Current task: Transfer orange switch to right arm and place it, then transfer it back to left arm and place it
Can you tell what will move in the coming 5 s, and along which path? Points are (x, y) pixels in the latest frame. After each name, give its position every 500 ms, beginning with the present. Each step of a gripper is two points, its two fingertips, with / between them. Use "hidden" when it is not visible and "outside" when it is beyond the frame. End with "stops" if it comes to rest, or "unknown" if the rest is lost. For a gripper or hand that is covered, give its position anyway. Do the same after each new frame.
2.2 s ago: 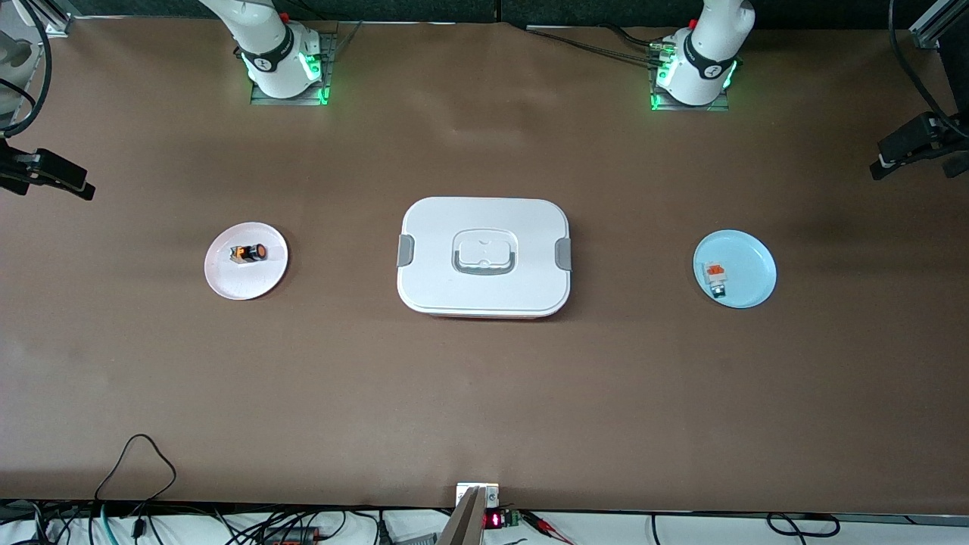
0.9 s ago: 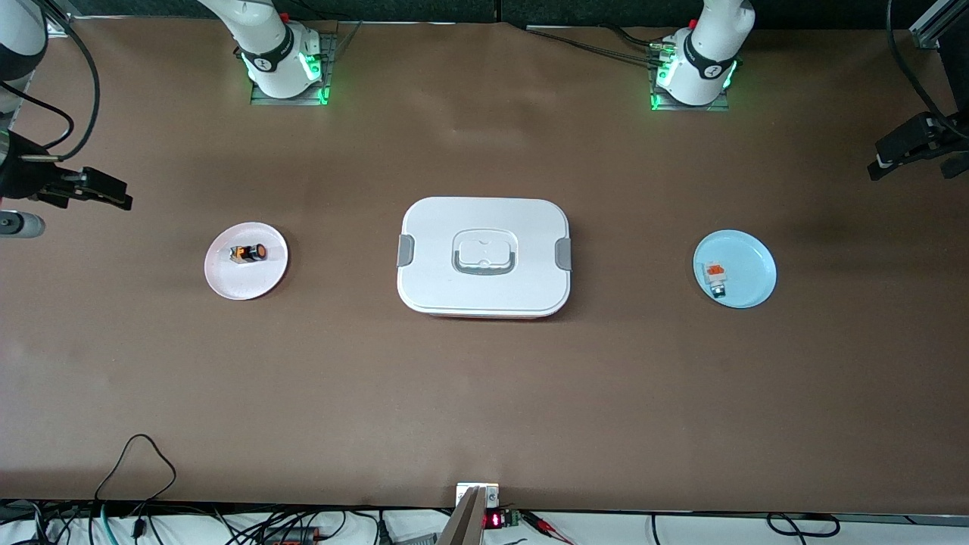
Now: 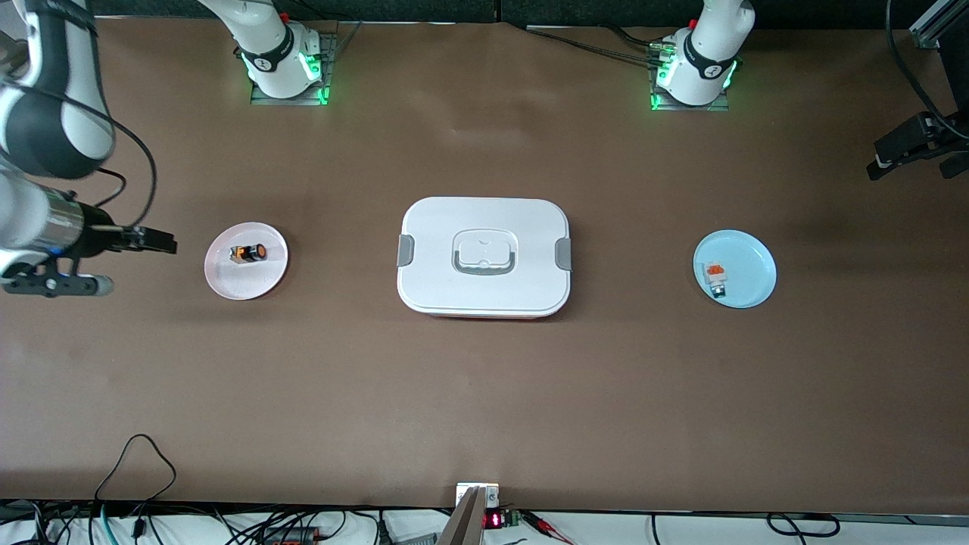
robot's right gripper: (122, 249)/(172, 251) (180, 257)/(224, 257) (209, 256)/(249, 255) (219, 255)/(258, 254) (224, 253)/(262, 252) (233, 255)/(270, 253) (233, 256)/(270, 253) (225, 255)/(261, 254) (231, 256)/(261, 255) (236, 260)/(263, 256) (227, 280)/(258, 274)

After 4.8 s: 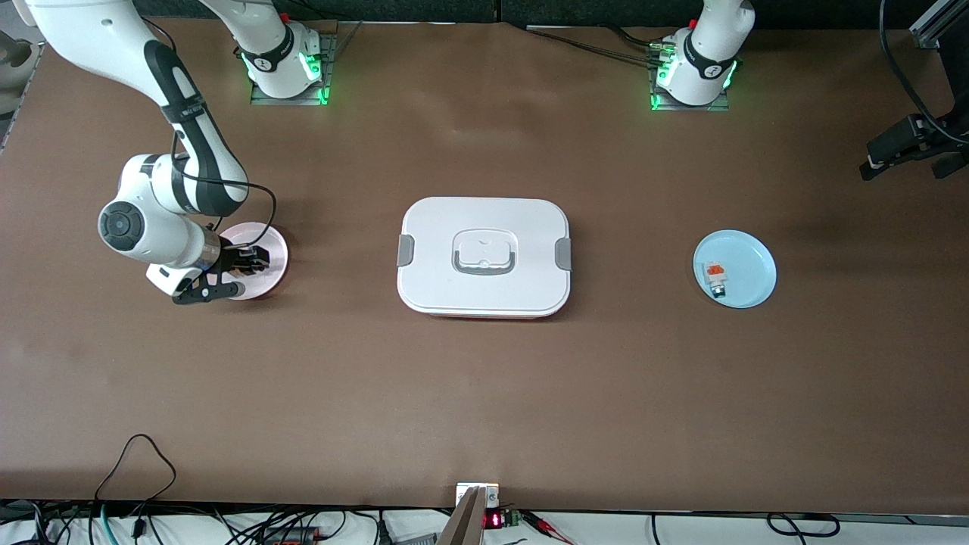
orange and black switch: (254, 259) (229, 269) (251, 269) (276, 268) (332, 261) (411, 251) (496, 237) (544, 213) (552, 210) stops
robot's left gripper: (864, 175)/(931, 173) (854, 174)/(921, 174) (836, 172)/(904, 175) (840, 172)/(908, 174) (848, 174)/(916, 174) (808, 176)/(863, 182) (742, 190)/(778, 203) (649, 231)/(656, 237) (557, 233)/(566, 236) (541, 227)/(550, 229) (546, 211)/(550, 214)
robot's right gripper: (235, 271)/(264, 266) (209, 283)/(242, 276) (186, 290)/(222, 276) (224, 296)/(255, 266) (330, 290)/(351, 246) (411, 283)/(428, 235) (500, 268)/(510, 221) (551, 241)/(560, 192) (560, 237)/(569, 189) stops

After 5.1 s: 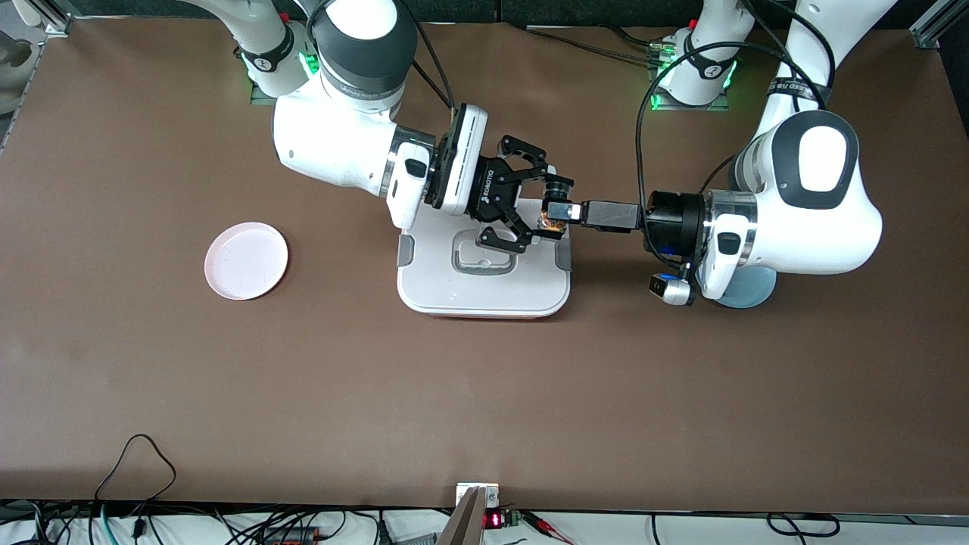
orange and black switch: (556, 210) (556, 210) (556, 210) (556, 212) (574, 222) (647, 239) (713, 255) (756, 265) (755, 280) (754, 289) (753, 280)
robot's left gripper: (546, 210)/(549, 213) (545, 208)/(547, 213) (544, 210)/(545, 213) (544, 210)/(546, 214) (551, 217)/(553, 220) (634, 254)/(642, 249) (718, 266)/(726, 251) (759, 278)/(762, 260) (764, 303)/(765, 287) (750, 297)/(751, 282) (751, 286)/(751, 272)
robot's right gripper: (560, 238)/(570, 190) (561, 239)/(572, 191) (561, 240)/(572, 191) (549, 251)/(566, 188) (476, 285)/(497, 221) (367, 317)/(387, 254) (333, 318)/(364, 273) (289, 284)/(328, 269) (193, 229)/(248, 228) (77, 224)/(140, 236) (26, 229)/(86, 235)

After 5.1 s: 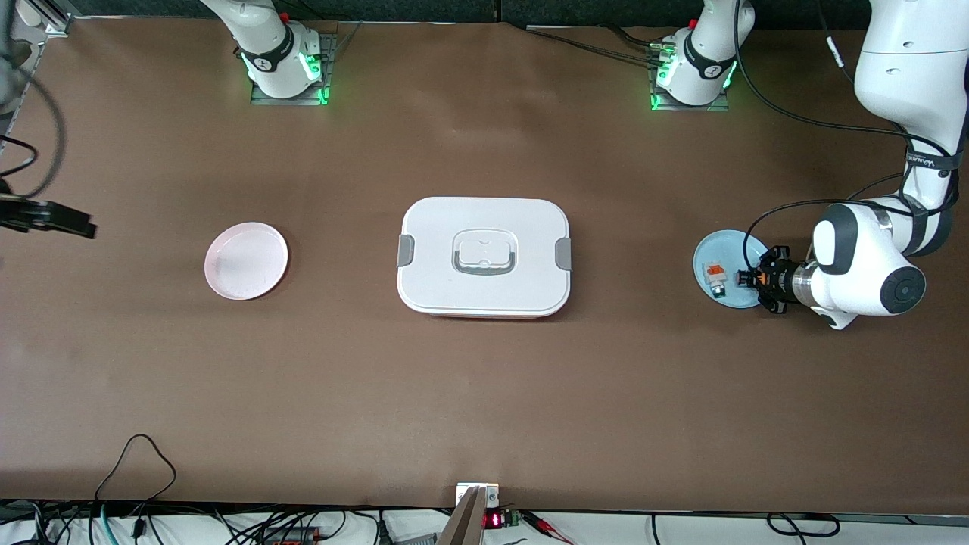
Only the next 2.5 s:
robot's left gripper: (751, 286)/(751, 271) (748, 291)/(749, 266) (781, 310)/(795, 271) (807, 290)/(844, 265) (808, 253)/(860, 245) (798, 222)/(858, 220)
robot's right gripper: (35, 230)/(95, 236) (73, 224)/(134, 229) (82, 210)/(139, 215) (53, 207)/(111, 212) (48, 204)/(108, 208) (45, 202)/(106, 206)

